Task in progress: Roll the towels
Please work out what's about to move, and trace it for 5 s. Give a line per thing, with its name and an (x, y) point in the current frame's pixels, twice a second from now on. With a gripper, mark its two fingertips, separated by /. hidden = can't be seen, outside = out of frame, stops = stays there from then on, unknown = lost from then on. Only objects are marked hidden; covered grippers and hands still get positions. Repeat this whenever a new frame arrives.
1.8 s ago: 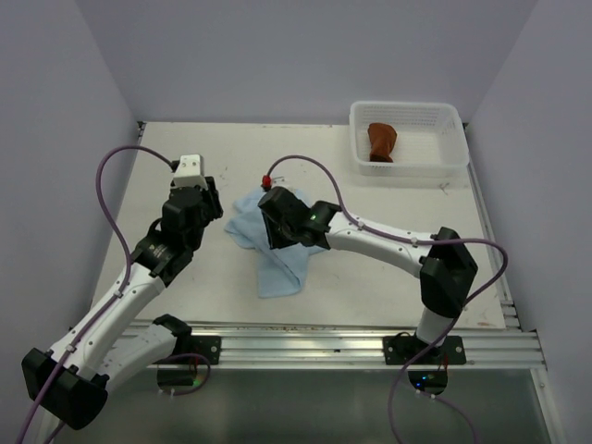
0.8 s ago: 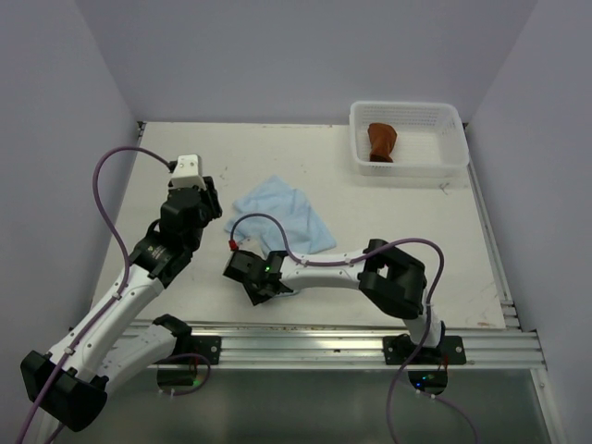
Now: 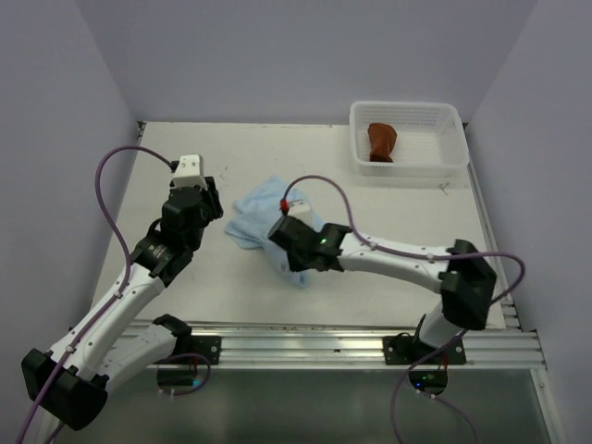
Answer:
light blue towel: (277, 228) (302, 227) (320, 227) (328, 228) (328, 228) (319, 226) (303, 229) (301, 217) (300, 224) (300, 232) (300, 234)
robot's left gripper: (201, 193)/(216, 191) (212, 199)/(227, 199) (236, 221)/(248, 220) (253, 231)/(263, 230) (262, 229)/(264, 229) (249, 213)/(249, 213) (216, 203)/(216, 203) (202, 177)/(202, 177) (178, 177)/(178, 177) (236, 191)/(240, 191) (232, 185)/(254, 184)
robot's right gripper: (297, 259)/(298, 259) (376, 245)/(377, 245) (422, 240)/(422, 240) (412, 239)/(413, 239) (408, 238)/(409, 239) (413, 229)/(414, 229) (423, 216)/(423, 216) (426, 203)/(427, 204) (421, 196)/(422, 197) (419, 218)/(419, 219) (429, 220)/(430, 220)

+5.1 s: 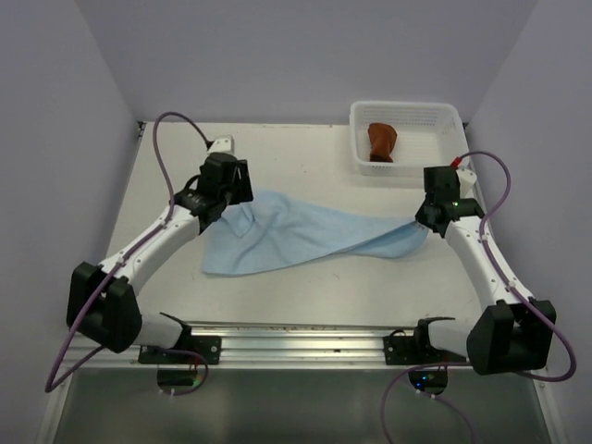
light blue towel: (300, 234) (300, 234) (300, 234) (300, 234) (300, 234) (302, 225) (306, 208) (302, 198) (280, 221) (276, 241) (275, 236)
robot's left gripper: (226, 191)/(248, 189) (206, 238)/(227, 229) (199, 269)/(218, 255) (204, 280)/(219, 267) (202, 273)/(213, 264) (207, 262)/(207, 262) (161, 172)/(161, 172) (148, 154)/(148, 154) (117, 164)/(117, 164) (116, 176)/(116, 176) (131, 177)/(131, 177)
robot's right gripper: (429, 219)/(430, 220) (424, 214)/(425, 214) (421, 214)/(422, 215) (418, 214)/(418, 215) (418, 214)/(418, 214) (418, 214)/(419, 214) (418, 193)/(419, 193) (425, 165)/(426, 165) (435, 195)/(436, 195) (437, 212)/(438, 212) (420, 211)/(421, 211)

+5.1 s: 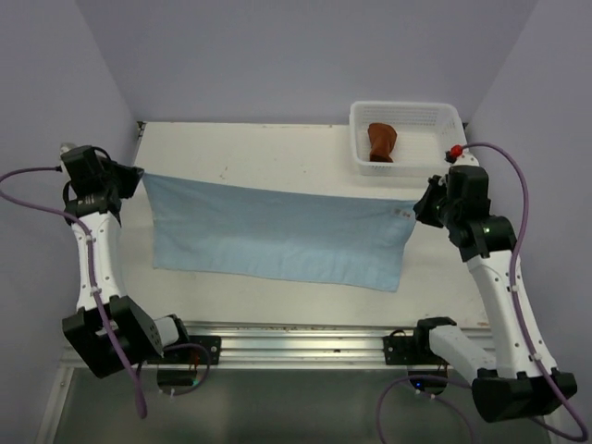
light blue towel: (275, 233) (287, 229) (288, 226) (290, 223) (291, 225) (290, 237) (287, 238) stops
robot's left gripper: (141, 171)/(141, 171) (166, 168)/(166, 168) (171, 166)/(171, 166) (174, 159)/(174, 159) (178, 171)/(178, 171) (170, 189)/(170, 189) (168, 203)/(168, 203) (167, 215)/(167, 215) (165, 220)/(165, 220) (166, 232)/(168, 229) (163, 234)/(169, 227)
robot's right gripper: (418, 206)/(418, 207) (415, 194)/(416, 195) (419, 197)/(420, 197) (419, 189)/(420, 189) (418, 197)/(419, 197) (414, 223)/(414, 223) (411, 236)/(412, 236) (413, 239)/(414, 239) (408, 249)/(408, 249) (399, 247)/(415, 248) (404, 249)/(422, 254)

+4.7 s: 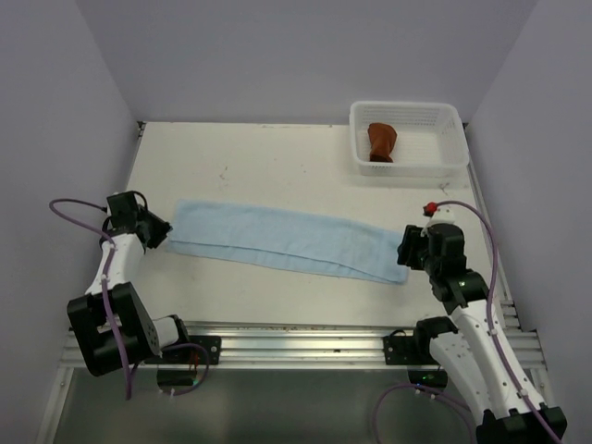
light blue towel: (286, 241) (286, 241) (286, 241) (286, 241) (296, 239) (327, 234) (328, 235) (314, 236) (296, 238) (284, 238) (281, 237)
robot's left gripper: (165, 234)/(169, 229) (158, 225)/(164, 217) (169, 195)/(177, 189) (176, 192)/(185, 187) (176, 200)/(186, 196) (181, 200)/(190, 197) (186, 200)/(196, 196) (190, 199)/(200, 196) stops
robot's right gripper: (399, 248)/(417, 250) (401, 246)/(419, 252) (398, 253)/(412, 260) (396, 262)/(404, 266) (404, 254)/(405, 255) (443, 219)/(444, 219) (426, 194)/(427, 194) (327, 201)/(328, 201) (269, 215)/(270, 215) (259, 212)/(261, 212) (250, 203)/(252, 203)

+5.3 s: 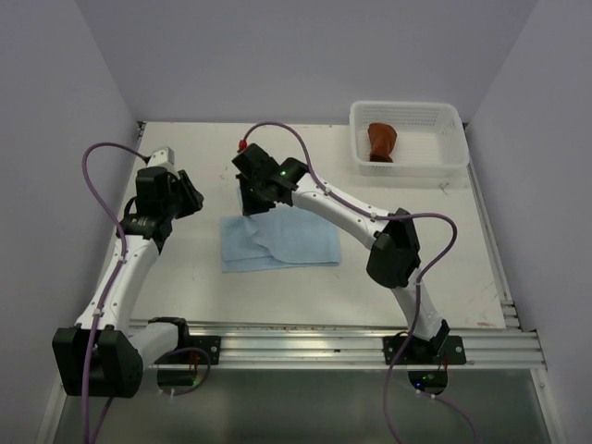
light blue towel: (280, 238) (278, 238) (278, 238) (278, 238) (278, 238) (278, 238) (278, 238) (278, 238) (281, 238) (289, 240) (296, 238)
robot's left gripper: (192, 200)/(202, 197) (191, 199)/(201, 196) (194, 199)/(204, 197) (250, 182)/(261, 182) (304, 193)/(317, 195) (324, 202)/(337, 206) (326, 213)/(338, 216) (325, 216)/(335, 218) (327, 216)/(331, 217) (337, 217)/(339, 217) (344, 203)/(346, 203)
robot's right gripper: (246, 213)/(247, 213) (221, 224)/(231, 223) (287, 221)/(294, 222) (344, 247)/(353, 251) (334, 249)/(342, 255) (331, 252)/(336, 255) (330, 254)/(332, 255) (330, 255)/(331, 255) (337, 253)/(337, 253) (347, 256)/(347, 256) (353, 250)/(353, 250)

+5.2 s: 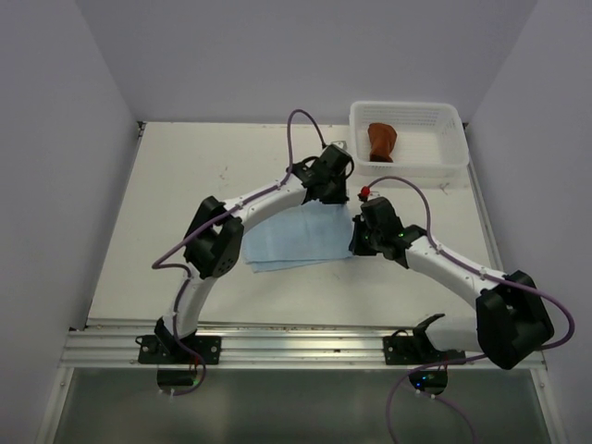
robot's left gripper: (342, 201)/(345, 201) (336, 207)/(339, 207) (341, 203)/(344, 203) (346, 203)/(349, 203) (345, 203)/(348, 203) (337, 206)/(340, 206) (336, 205)/(339, 205) (336, 205)/(339, 205) (330, 202)/(333, 203) stops
robot's right gripper: (351, 248)/(351, 248) (351, 249)/(351, 249) (352, 248)/(352, 248) (356, 249)/(356, 249) (351, 249)/(351, 249) (346, 250)/(346, 250) (338, 248)/(344, 249) (346, 233)/(355, 236) (344, 240)/(354, 244) (342, 240)/(357, 244) (340, 231)/(354, 235)

